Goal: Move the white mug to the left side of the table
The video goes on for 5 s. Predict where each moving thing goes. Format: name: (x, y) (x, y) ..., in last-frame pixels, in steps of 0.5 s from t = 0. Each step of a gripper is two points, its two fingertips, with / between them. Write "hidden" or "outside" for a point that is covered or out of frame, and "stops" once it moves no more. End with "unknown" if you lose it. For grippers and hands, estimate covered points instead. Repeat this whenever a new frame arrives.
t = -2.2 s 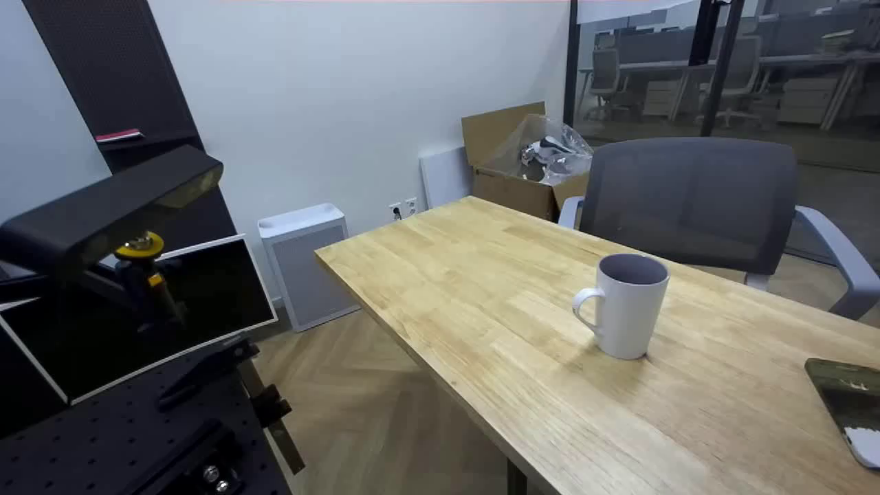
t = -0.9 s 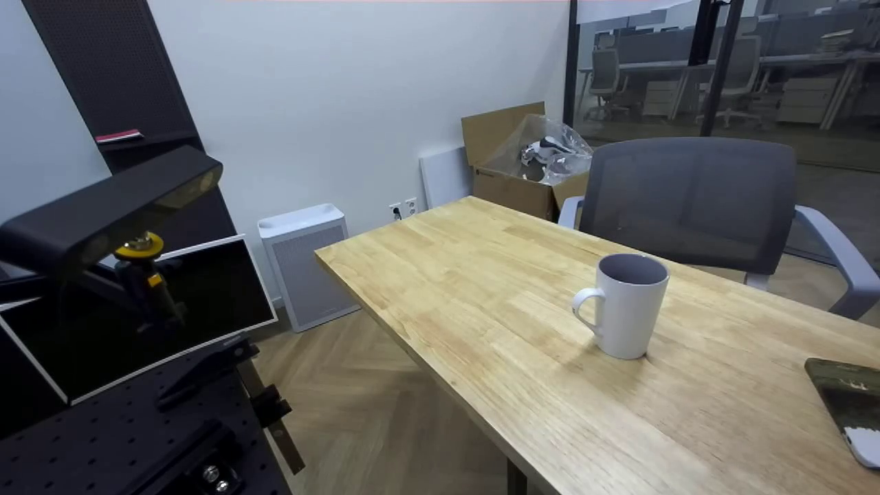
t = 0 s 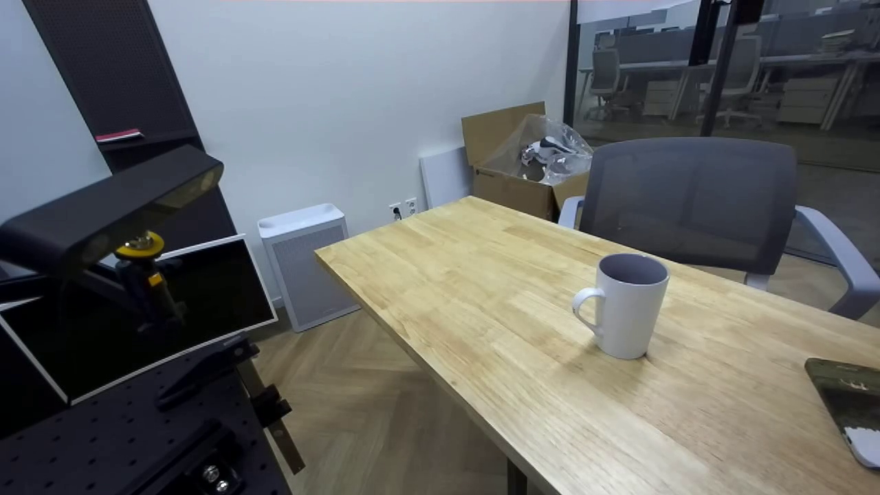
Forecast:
black two-finger gripper: (747, 22)/(879, 16) (744, 77)/(876, 77) (700, 132)/(814, 138) (689, 145)/(799, 153) (677, 165)/(784, 177) (658, 207)/(756, 225) (640, 247)/(725, 269) (639, 253)/(719, 276) (642, 256)/(722, 278) (639, 266)/(717, 290) (631, 282)/(707, 307)

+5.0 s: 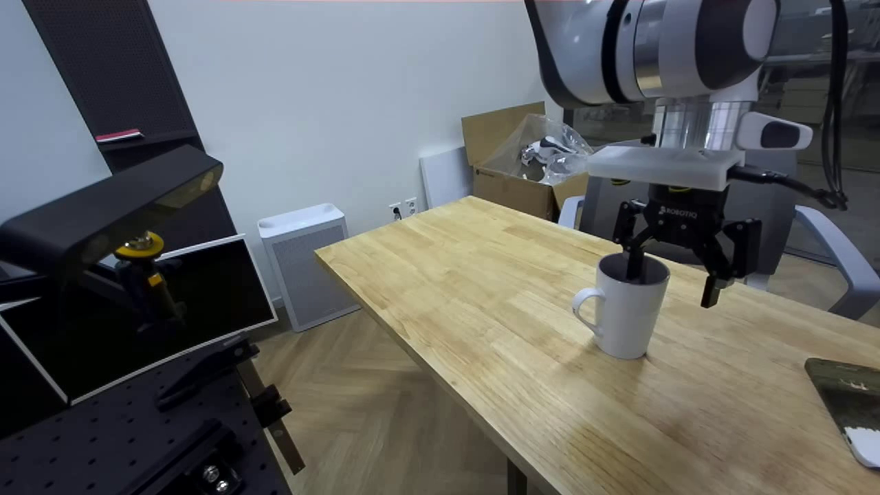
white mug: (627, 305) (627, 305) (626, 303) (624, 301) (626, 300) (638, 301) (645, 297) (639, 278) (633, 258) (613, 248) (582, 245)
black two-finger gripper: (631, 282)/(707, 307) (627, 284)/(700, 308) (636, 289)/(687, 306) (645, 294)/(674, 304) (655, 297)/(667, 303) (666, 299)/(676, 304) (672, 294)/(682, 299) (665, 272)/(675, 277) (659, 251)/(668, 254) (636, 240)/(645, 243) (602, 238)/(610, 241)

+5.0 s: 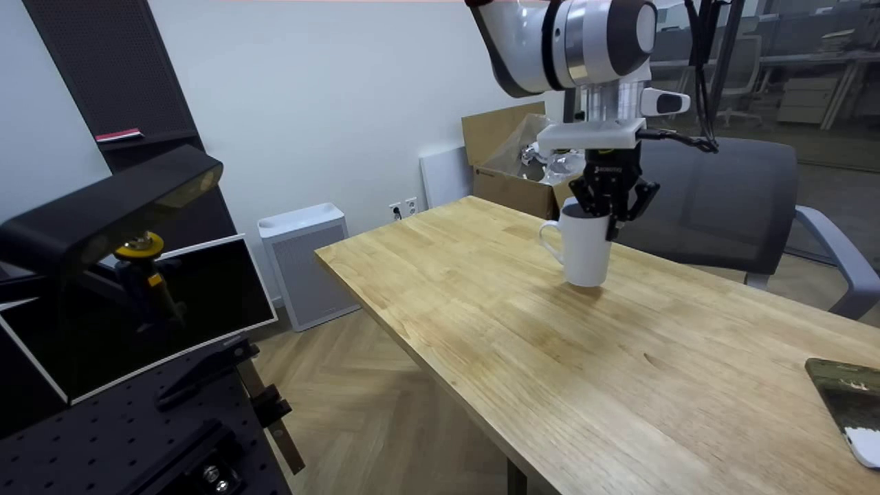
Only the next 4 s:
white mug: (582, 245) (564, 242) (551, 242) (539, 242) (543, 247) stops
black two-finger gripper: (602, 238)/(610, 241) (583, 234)/(591, 237) (569, 234)/(577, 237) (556, 236)/(564, 238) (560, 241)/(571, 245) (553, 237)/(585, 246) (559, 221)/(600, 228) (565, 206)/(614, 210) (571, 193)/(627, 194)

